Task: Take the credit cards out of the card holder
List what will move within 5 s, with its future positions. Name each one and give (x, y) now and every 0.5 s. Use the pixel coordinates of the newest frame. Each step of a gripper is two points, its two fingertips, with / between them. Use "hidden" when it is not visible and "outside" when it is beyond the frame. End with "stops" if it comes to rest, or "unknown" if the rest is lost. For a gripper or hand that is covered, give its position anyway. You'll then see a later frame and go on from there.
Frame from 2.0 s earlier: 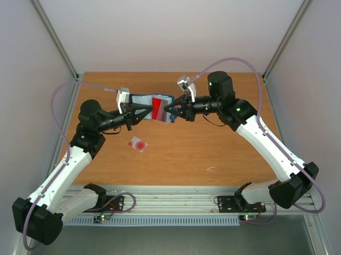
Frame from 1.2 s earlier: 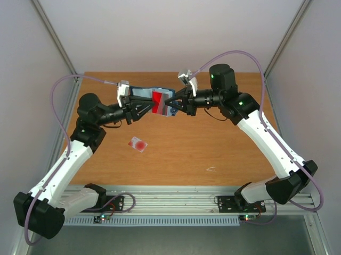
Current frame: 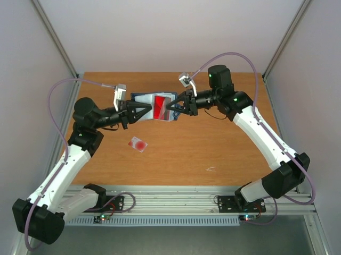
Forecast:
blue card holder: (154, 106) (155, 107) (155, 107) (154, 101) (153, 94) (153, 96) (152, 93) (152, 92) (151, 90) (150, 82) (151, 81)
red card with black stripe: (161, 107) (162, 109) (161, 109) (161, 103) (160, 96) (159, 99) (159, 96) (159, 94) (157, 93) (156, 86) (156, 85)
robot's left gripper: (150, 106)/(150, 106) (153, 107)/(154, 111) (152, 105)/(155, 108) (156, 101)/(157, 105) (154, 93)/(155, 95) (153, 95)/(154, 100) (155, 93)/(155, 96) (154, 91)/(154, 91) (152, 90)/(154, 93) (149, 80)/(149, 84) (148, 80)/(149, 82)
robot's right gripper: (167, 107)/(167, 107) (167, 108)/(167, 108) (166, 109)/(166, 108) (167, 104)/(167, 104) (164, 96)/(165, 95) (164, 100)/(164, 100) (162, 98)/(163, 97) (163, 93)/(164, 92) (161, 96)/(162, 96) (162, 85)/(162, 84) (164, 85)/(164, 84)

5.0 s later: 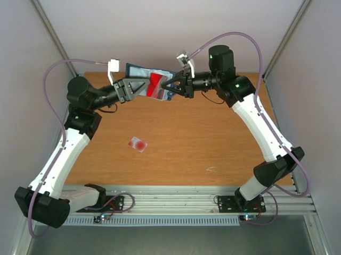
blue card holder: (151, 81) (159, 83) (150, 92) (149, 94) (149, 96) (150, 96) (152, 96) (153, 97) (151, 96) (151, 101) (153, 101)
red card with black stripe: (156, 86) (165, 84) (156, 93) (156, 95) (156, 98) (157, 98) (158, 97) (159, 98) (154, 99) (154, 104) (155, 103)
robot's left gripper: (148, 80)/(149, 81) (145, 85)/(144, 89) (149, 85)/(150, 87) (148, 87)/(150, 88) (146, 87)/(149, 89) (152, 86)/(153, 90) (153, 88)/(154, 93) (154, 92)/(156, 98) (158, 94)/(159, 97) (156, 98)/(156, 98) (155, 99)/(155, 99)
robot's right gripper: (163, 85)/(164, 84) (169, 85)/(170, 85) (161, 93)/(162, 93) (159, 97)/(160, 96) (161, 98)/(161, 97) (162, 99)/(163, 98) (164, 98)/(164, 97) (164, 99)/(164, 98) (161, 97)/(161, 97) (161, 102)/(162, 98) (161, 107)/(162, 101)

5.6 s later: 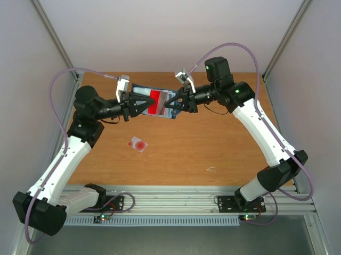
blue card holder: (154, 101) (174, 91) (191, 86) (193, 87) (192, 88) (191, 89) (188, 92) (177, 104) (164, 117) (161, 118) (160, 115)
red card with black stripe: (157, 103) (150, 99) (149, 132) (149, 158) (152, 147) (155, 130) (154, 133) stops
robot's left gripper: (153, 100)/(154, 101) (147, 98)/(147, 98) (147, 129)/(147, 129) (147, 161)/(147, 161) (149, 155)/(149, 155) (153, 133)/(153, 133) (156, 129)/(149, 139) (143, 103)/(154, 121) (149, 112)/(153, 126) (152, 113)/(155, 120) (158, 117)/(158, 117)
robot's right gripper: (166, 105)/(166, 104) (180, 96)/(181, 95) (198, 89)/(198, 89) (200, 91)/(201, 90) (199, 92)/(200, 92) (199, 92)/(200, 92) (200, 92)/(200, 92) (183, 108)/(183, 107) (174, 117)/(175, 117) (170, 118)/(170, 118) (163, 115)/(168, 110)

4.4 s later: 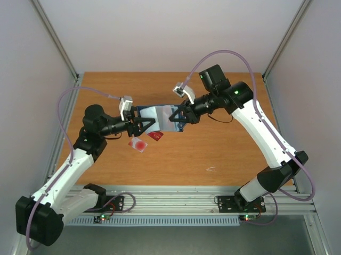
blue card holder: (161, 118) (160, 115) (159, 113) (159, 113) (158, 112) (165, 103) (177, 104) (171, 107) (165, 110) (160, 109) (156, 104)
red VIP card: hidden hidden hidden hidden hidden hidden (172, 106) (165, 109) (158, 113) (152, 113) (149, 109)
robot's left gripper: (150, 112)/(154, 120) (158, 117)/(158, 118) (156, 114)/(157, 115) (156, 115)/(157, 115) (156, 114)/(156, 114) (150, 104)/(159, 117) (146, 104)/(158, 115) (142, 105)/(154, 113) (148, 108)/(152, 119) (148, 109)/(148, 110) (137, 105)/(138, 105)
robot's right gripper: (171, 119)/(171, 118) (164, 115)/(168, 111) (176, 112)/(180, 104) (174, 110)/(178, 105) (163, 115)/(165, 112) (170, 104)/(170, 104) (182, 104)/(182, 104) (171, 112)/(171, 111) (169, 114)/(169, 113) (175, 103)/(178, 101) (156, 112)/(159, 109)

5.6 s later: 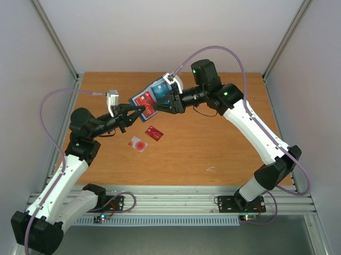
blue card holder: (152, 98) (153, 100) (153, 102) (153, 105) (152, 103) (151, 101) (129, 98) (108, 95) (108, 96) (113, 97) (125, 96)
red VIP card: (145, 105) (147, 107) (148, 107) (152, 107) (157, 103) (165, 97) (169, 101) (158, 117) (155, 127) (155, 129) (156, 130)
robot's left gripper: (144, 106)/(144, 107) (145, 109)/(145, 109) (145, 109)/(145, 109) (145, 108)/(146, 110) (145, 108)/(145, 109) (142, 105)/(143, 106) (124, 98)/(125, 99) (106, 99)/(107, 99) (106, 99)/(107, 99) (107, 100)/(108, 100) (117, 100)/(118, 101)
robot's right gripper: (155, 107)/(156, 105) (158, 107)/(159, 106) (157, 110)/(157, 110) (161, 109)/(161, 109) (163, 108)/(163, 108) (174, 99)/(174, 99) (184, 92)/(184, 92) (159, 118)/(159, 118) (159, 127)/(159, 127) (159, 129)/(163, 128) (156, 105)/(169, 99)

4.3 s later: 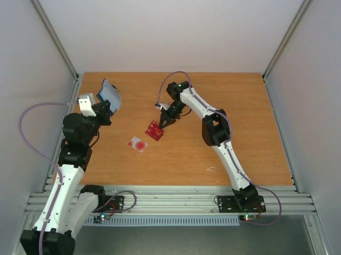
blue card holder: (109, 97) (121, 96) (133, 97) (143, 100) (152, 101) (156, 103) (149, 105) (140, 105) (136, 91) (136, 89) (138, 86)
robot's left gripper: (107, 100)/(108, 100) (111, 101)/(112, 101) (129, 105)/(130, 106) (141, 110)/(141, 111) (137, 101)/(139, 106) (128, 99)/(132, 101) (141, 105)/(144, 107) (142, 105)/(146, 107) (140, 93)/(142, 96) (138, 91)/(141, 94) (141, 90)/(143, 93)
robot's right gripper: (160, 128)/(160, 128) (159, 118)/(169, 115) (166, 95)/(173, 86) (165, 103)/(169, 95) (167, 103)/(167, 103) (180, 99)/(180, 99) (155, 109)/(155, 109) (153, 109)/(153, 109) (152, 97)/(152, 97) (153, 93)/(153, 93) (155, 92)/(155, 92)

